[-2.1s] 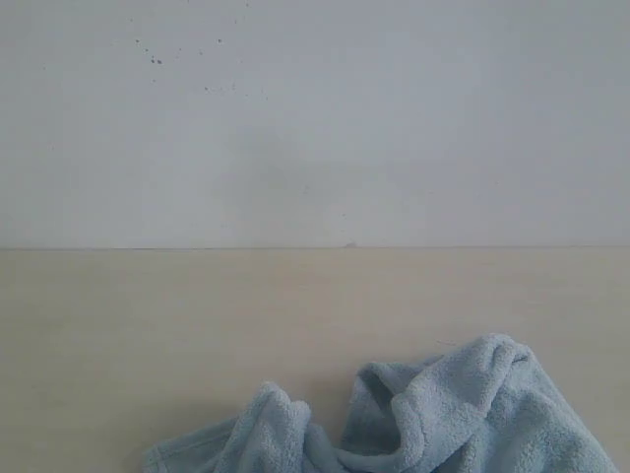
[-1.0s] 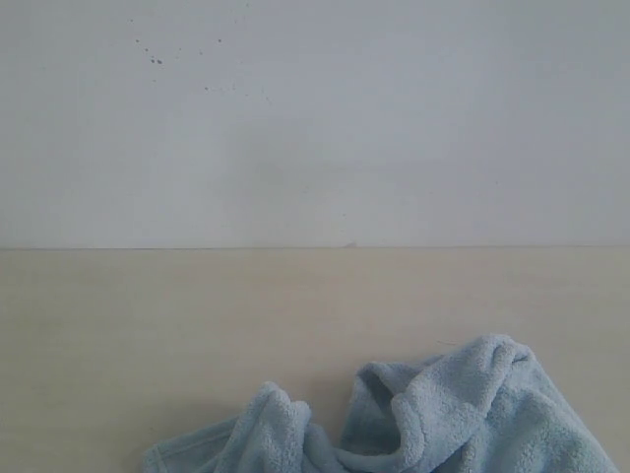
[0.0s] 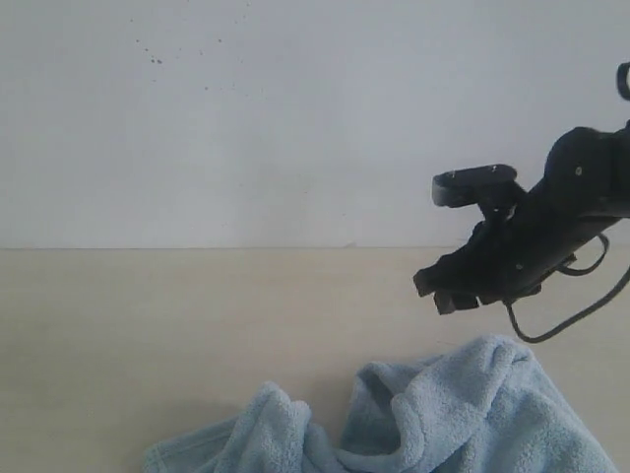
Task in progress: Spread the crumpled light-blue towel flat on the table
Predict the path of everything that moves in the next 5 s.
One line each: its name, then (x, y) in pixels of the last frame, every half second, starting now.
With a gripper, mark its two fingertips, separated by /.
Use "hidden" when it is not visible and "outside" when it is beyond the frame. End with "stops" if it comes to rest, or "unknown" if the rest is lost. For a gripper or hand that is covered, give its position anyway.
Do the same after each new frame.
light-blue towel: (423, 430) (423, 433) (413, 434) (404, 438) (409, 438) (420, 437) (442, 436) (448, 439) stops
robot's right gripper: (436, 305)/(478, 296) (471, 380)/(504, 367) (530, 439)/(534, 438) outside (494, 381)/(510, 371) (468, 415)/(482, 409) outside outside (523, 323)/(562, 311) (459, 355)/(491, 337) (446, 377)/(477, 359)

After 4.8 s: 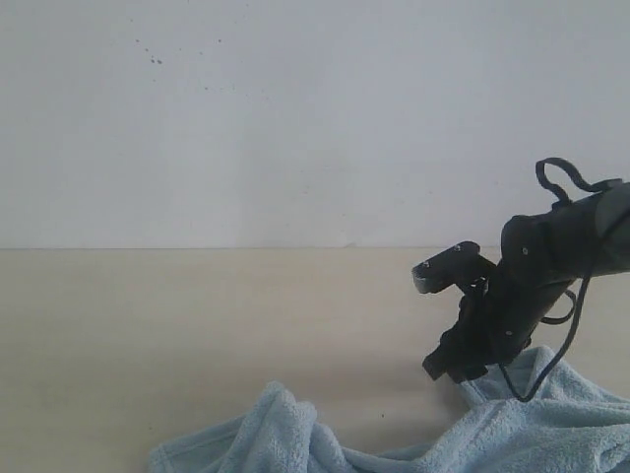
light-blue towel: (448, 439) (448, 439) (452, 438) (444, 443) (417, 452) (411, 453) stops
robot's right gripper: (449, 376)/(480, 358) (457, 373)/(462, 370) (546, 310)/(552, 309) outside outside outside outside outside outside outside outside

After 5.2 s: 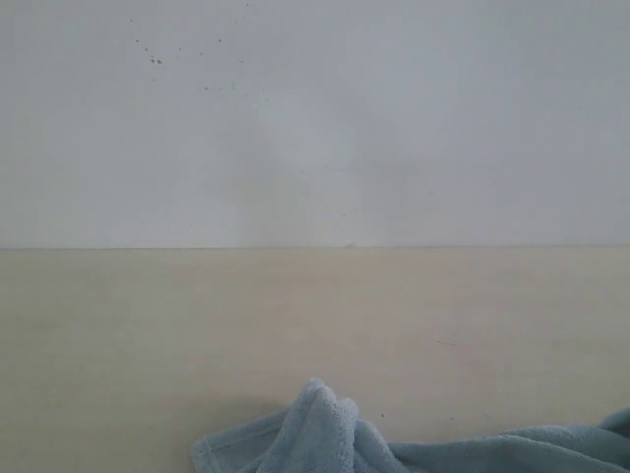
robot's left gripper: outside outside outside outside outside (33, 311)/(37, 310) (145, 405)/(188, 401) (186, 420)/(227, 421) (181, 443)/(222, 448) (202, 449)/(243, 464) (220, 462)/(224, 463)

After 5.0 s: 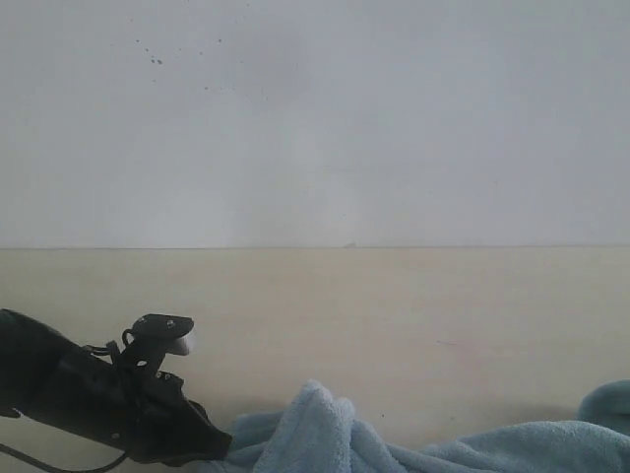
light-blue towel: (415, 454) (416, 454) (418, 454) (419, 454) (419, 454) (419, 454) (410, 445) (338, 390) (276, 380) (321, 407) (334, 456)
robot's left gripper: (219, 465)/(224, 466) (172, 328)/(175, 329) (129, 371)/(169, 392) (165, 421)/(208, 435) (180, 447)/(223, 460) (199, 455)/(241, 471) (207, 460)/(213, 463) (138, 217)/(144, 220) (2, 167)/(9, 172) outside outside

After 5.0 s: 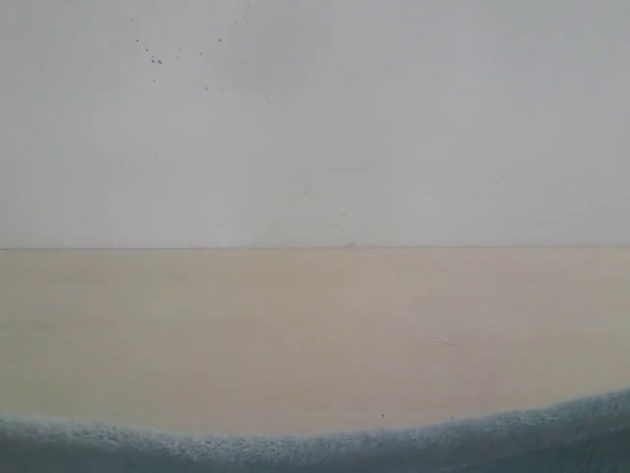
light-blue towel: (335, 459) (369, 444) (403, 428) (422, 420) (418, 421) (414, 423) (413, 424) (413, 424) (406, 423) (393, 422) (368, 417)
robot's left gripper: outside outside (4, 293)/(53, 325) outside/(16, 295) outside/(2, 420) (44, 412)/(91, 435) (148, 404)/(188, 431) (171, 412)/(176, 416) (173, 431)/(176, 433) (168, 431)/(172, 433) (214, 364)/(217, 365)
robot's right gripper: outside outside outside (593, 230)/outside outside outside outside outside outside outside (627, 359)/(627, 359)

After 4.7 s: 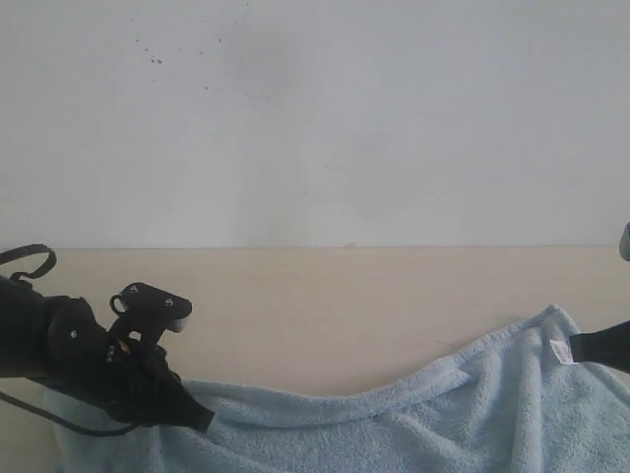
light-blue towel: (382, 419) (359, 416) (359, 416) (359, 416) (359, 416) (357, 415) (351, 412) (346, 409) stops
robot's left gripper: (176, 411)/(179, 413) (233, 307)/(236, 308) (138, 276)/(141, 278) (39, 367)/(43, 370) (31, 398)/(34, 401) (91, 388)/(94, 390) (110, 399)/(112, 401) outside outside outside outside
robot's right gripper: (627, 356)/(627, 356) (628, 364)/(628, 364) (628, 366)/outside outside (583, 377)/(584, 377) (571, 354)/(571, 354) (567, 346)/(567, 346) (567, 346)/(567, 346) (603, 409)/(603, 408) (591, 400)/(592, 400) (535, 325)/(535, 325)

